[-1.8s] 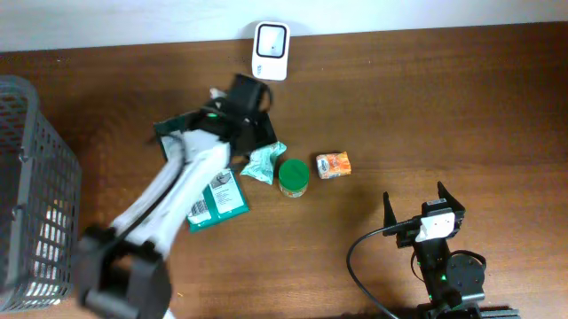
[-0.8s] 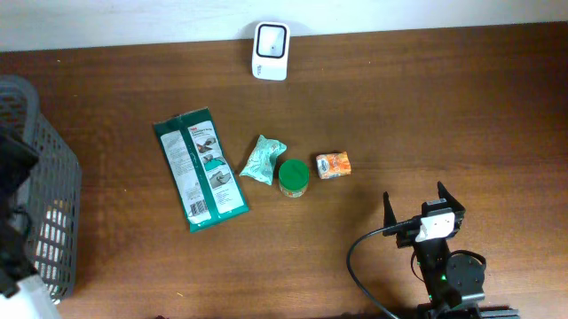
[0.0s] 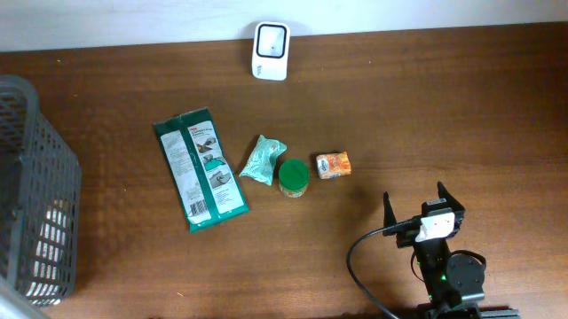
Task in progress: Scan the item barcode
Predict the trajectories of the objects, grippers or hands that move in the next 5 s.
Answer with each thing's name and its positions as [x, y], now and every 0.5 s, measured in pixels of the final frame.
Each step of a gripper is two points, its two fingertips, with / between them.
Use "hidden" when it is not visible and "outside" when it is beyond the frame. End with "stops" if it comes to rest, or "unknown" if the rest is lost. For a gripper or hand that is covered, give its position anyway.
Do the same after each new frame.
robot's left gripper: outside outside outside outside outside outside/[2, 171] outside/[2, 173] outside/[4, 164] outside outside/[7, 214] [15, 257]/[40, 233]

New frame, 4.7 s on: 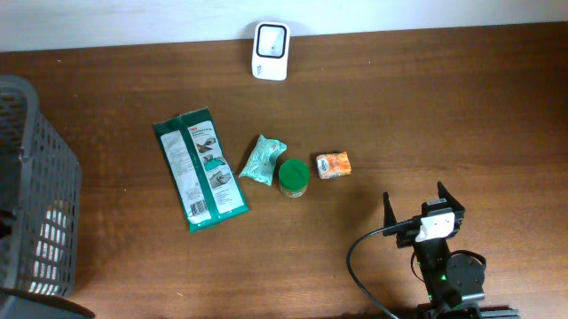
white tube with gold cap: [50, 250] [50, 250] [42, 248] [32, 246] hidden hidden [206, 149] [208, 156] [216, 166] [233, 184] [250, 201]
robot's left gripper: outside/[16, 220] [26, 262]/[51, 238] [34, 262]/[55, 245] [23, 254]/[23, 254] outside [169, 117]/[169, 117] [206, 145]/[206, 145] [206, 143]/[206, 143] [224, 168]/[224, 168] [241, 184]/[250, 184] [196, 149]/[240, 150]

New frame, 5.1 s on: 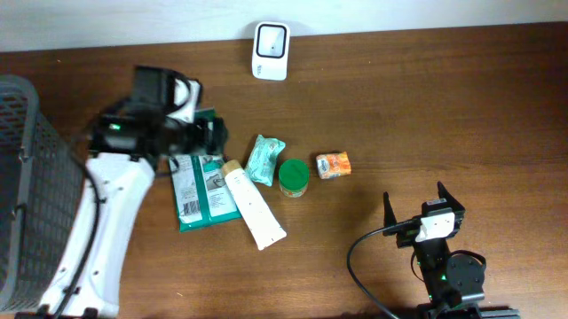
orange tissue pack: [334, 165] [334, 165] [334, 165] [334, 165] [334, 165] [334, 165] [334, 165] [334, 165] [334, 165] [336, 165] [346, 164]
robot's left gripper: [178, 132]/[223, 134] [152, 116]/[200, 118] [116, 116]/[166, 121] [95, 120]/[146, 123] stops
robot's right gripper: [387, 195]/[434, 184] [387, 195]/[434, 184] [387, 195]/[434, 184] [387, 195]/[434, 184] [387, 195]/[434, 184] [387, 195]/[434, 184] [374, 200]/[419, 183] [356, 160]/[393, 147] [334, 126]/[343, 125] [306, 154]/[306, 154] [347, 135]/[349, 136]

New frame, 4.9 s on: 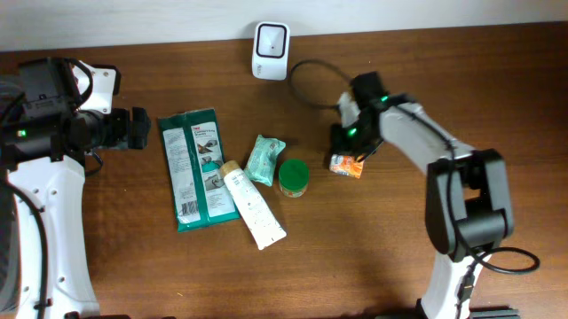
orange tissue pack: [347, 164] [342, 166] [337, 167] [329, 157] [340, 131] [345, 119] [305, 59] hidden hidden [301, 38] [373, 118]
robot's right gripper: [333, 150]/[334, 150] [358, 145]/[368, 143] [354, 162]/[362, 158] [342, 156]/[342, 156] [356, 120]/[356, 120] [362, 125]/[362, 125] [318, 64]/[319, 64] [286, 29]/[286, 29] [284, 38]/[284, 38] [298, 36]/[298, 36] [392, 120]/[392, 120]

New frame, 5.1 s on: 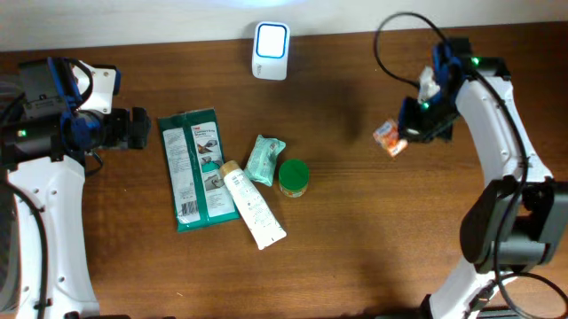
orange tissue pack: [390, 137] [410, 168] [414, 175] stops
jar with green lid: [293, 178] [293, 178] [293, 178] [293, 178] [293, 178] [293, 178] [295, 178] [310, 172] [332, 164] [341, 162] [341, 162]
robot's right gripper: [400, 136]/[401, 136] [415, 168]/[435, 177] [324, 144]/[360, 136] [274, 171]/[304, 154] [277, 175]/[306, 161] [274, 171]/[304, 157] [279, 180]/[302, 165] [290, 177]/[306, 167] [326, 153]/[348, 152] [321, 149]/[353, 149] [325, 154]/[353, 154]

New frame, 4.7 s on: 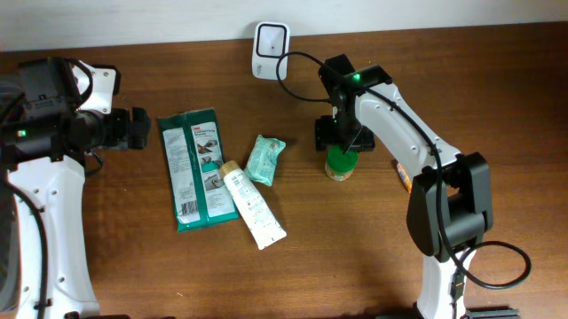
jar with green lid: [341, 162] [341, 162] [340, 163] [306, 136] [306, 129] [317, 128] hidden [298, 40] [349, 101] [385, 130] [410, 139]
robot's right gripper: [322, 149]/[353, 149] [326, 158]/[354, 157] [330, 158]/[349, 158] [309, 126]/[320, 127] [315, 119]/[322, 121] [287, 94]/[304, 83] [260, 18]/[273, 5] [272, 33]/[282, 19] [338, 96]/[357, 90] [399, 128]/[417, 130] [419, 140]/[437, 145]

